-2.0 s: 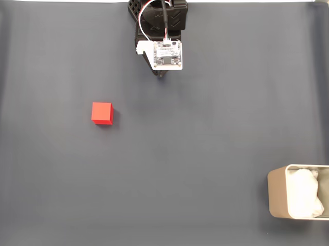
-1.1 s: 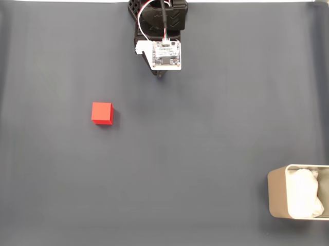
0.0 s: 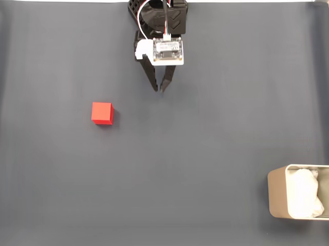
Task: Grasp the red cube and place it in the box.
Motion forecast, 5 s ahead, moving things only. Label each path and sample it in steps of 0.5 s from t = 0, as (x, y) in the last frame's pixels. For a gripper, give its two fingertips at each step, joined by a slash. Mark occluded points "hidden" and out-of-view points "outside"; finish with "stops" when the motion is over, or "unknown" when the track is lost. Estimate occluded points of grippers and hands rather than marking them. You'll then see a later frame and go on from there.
black gripper: (156, 91)/(161, 92) (156, 97)/(161, 98) (155, 89)/(161, 90) (126, 77)/(140, 83) (97, 70)/(125, 85) (91, 80)/(125, 96) (84, 90)/(125, 107) (84, 95)/(127, 112) (85, 99)/(129, 114) (89, 104)/(133, 119) (89, 107)/(134, 121)

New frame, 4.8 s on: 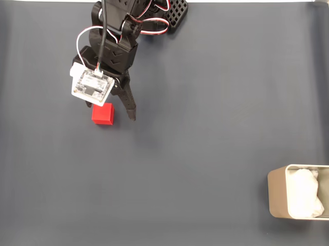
black gripper: (89, 107)/(134, 121) (90, 108)/(134, 122) (92, 109)/(136, 123) (94, 109)/(139, 122) (97, 109)/(142, 121) (92, 108)/(137, 121) (86, 106)/(130, 121) (88, 106)/(130, 122) (92, 108)/(134, 124) (95, 111)/(138, 125) (96, 111)/(138, 126)

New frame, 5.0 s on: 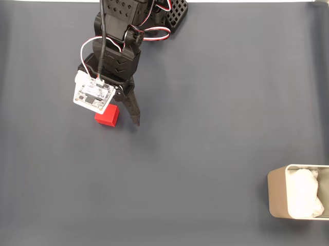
red cube: (107, 115) (105, 115) (109, 112) (140, 116) (202, 116) (264, 123) (303, 155) (316, 178) (317, 184) (310, 186) (299, 189)
black gripper: (96, 111)/(138, 126) (96, 112)/(117, 122) (100, 112)/(121, 119) (127, 116)/(154, 122) (188, 121)/(217, 116) (249, 132)/(278, 118) (289, 165)/(317, 148) (303, 188)/(328, 170) (306, 195)/(328, 176) (309, 197)/(328, 174) (315, 200)/(328, 169)

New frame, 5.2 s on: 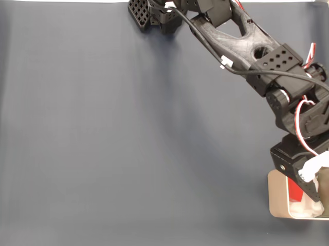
black gripper: (318, 201)/(328, 167) (316, 200)/(328, 167) (313, 201)/(328, 181) (242, 200)/(251, 198) (185, 165)/(193, 165) (162, 119)/(168, 119) (156, 96)/(162, 97) (155, 79)/(160, 80) (155, 75)/(160, 76) stops

